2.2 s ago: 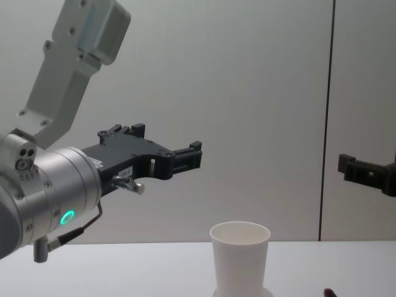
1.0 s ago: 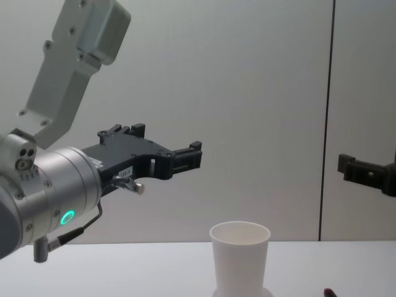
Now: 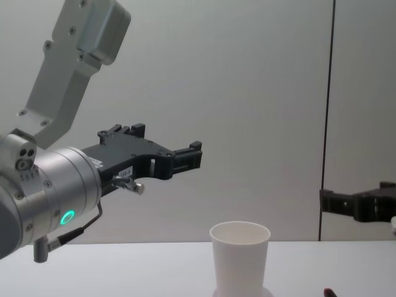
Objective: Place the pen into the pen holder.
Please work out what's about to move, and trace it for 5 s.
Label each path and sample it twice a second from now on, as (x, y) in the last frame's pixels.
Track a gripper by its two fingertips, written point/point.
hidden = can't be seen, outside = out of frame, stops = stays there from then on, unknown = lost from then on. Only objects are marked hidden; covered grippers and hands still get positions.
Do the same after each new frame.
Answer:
right gripper: (324, 199)/(385, 189) (317, 219)/(378, 211) (315, 236)/(376, 230) (317, 249)/(376, 244) (318, 259)/(377, 255) (317, 267)/(376, 264) (318, 277)/(376, 275) (316, 286)/(371, 284) (312, 293)/(364, 292) (314, 296)/(353, 296) (318, 296)/(339, 296)

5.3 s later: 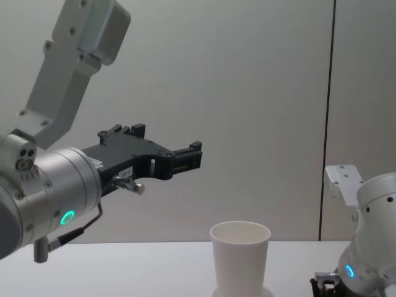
black marker with red ends: (323, 292) (325, 269) (326, 246) (324, 219) (305, 176) (276, 148) (262, 153) (251, 165) (244, 176) (245, 185) (247, 194)
right gripper: (321, 296)/(330, 296) (315, 261)/(325, 260) (310, 225)/(320, 224) (303, 187)/(313, 186) (288, 146)/(299, 143) (263, 117)/(275, 113) (249, 121)/(262, 118) (239, 133)/(251, 130) (231, 145)/(244, 141) (233, 153)/(246, 149) (235, 161)/(248, 157)

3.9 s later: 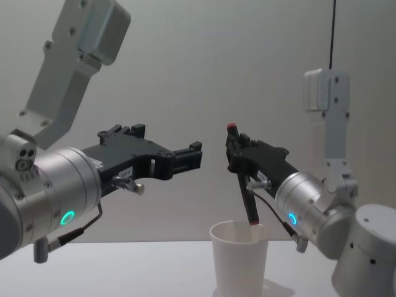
black marker with red ends: (243, 174) (245, 183) (247, 192) (243, 206) (237, 222) (230, 239) (229, 244) (229, 245) (233, 243) stops
right gripper: (231, 143)/(243, 139) (233, 151)/(245, 147) (235, 159)/(247, 156) (235, 164)/(254, 160) (233, 165)/(264, 162) (232, 166)/(275, 164) (256, 161)/(302, 161) (288, 157)/(335, 159) (321, 165)/(370, 165) (350, 182)/(395, 179) (372, 199)/(395, 195)

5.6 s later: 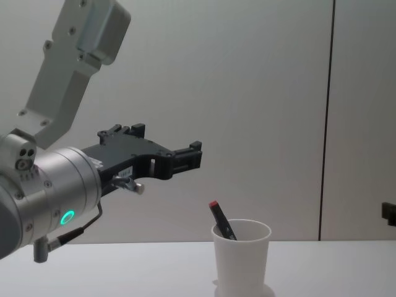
left gripper: (140, 129)/(196, 148) (132, 134)/(190, 152) (107, 160)/(168, 168) (82, 199)/(147, 205) (63, 247)/(125, 253) (40, 285)/(97, 287) outside outside outside outside outside

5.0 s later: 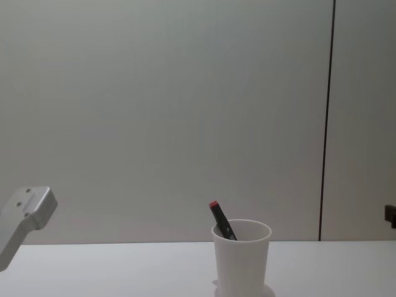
black and clear click pen: hidden hidden hidden hidden (72, 251) (106, 208) (152, 178) (200, 165) (248, 167) (287, 170) (314, 176)
left gripper: outside outside outside outside (64, 256)/(73, 261) (94, 211)/(105, 216) (138, 181)/(149, 187) (183, 170)/(195, 176) (230, 171)/(242, 179) (268, 175)/(280, 183) (292, 181)/(305, 191)

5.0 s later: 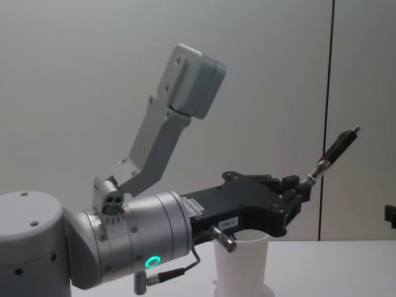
black and clear click pen: (314, 176) (332, 185) (333, 187) stops
left gripper: (292, 181)/(305, 191) (307, 191)/(321, 201) (307, 193)/(322, 203) stops
right gripper: (389, 212)/(395, 208) (389, 212)/(395, 208) (389, 211)/(395, 208) (390, 210)/(395, 207) (393, 203)/(395, 205) (394, 203)/(395, 209) (394, 194)/(395, 210) (393, 177)/(395, 204) (390, 161)/(395, 199) (377, 154)/(391, 192) (366, 147)/(384, 185)

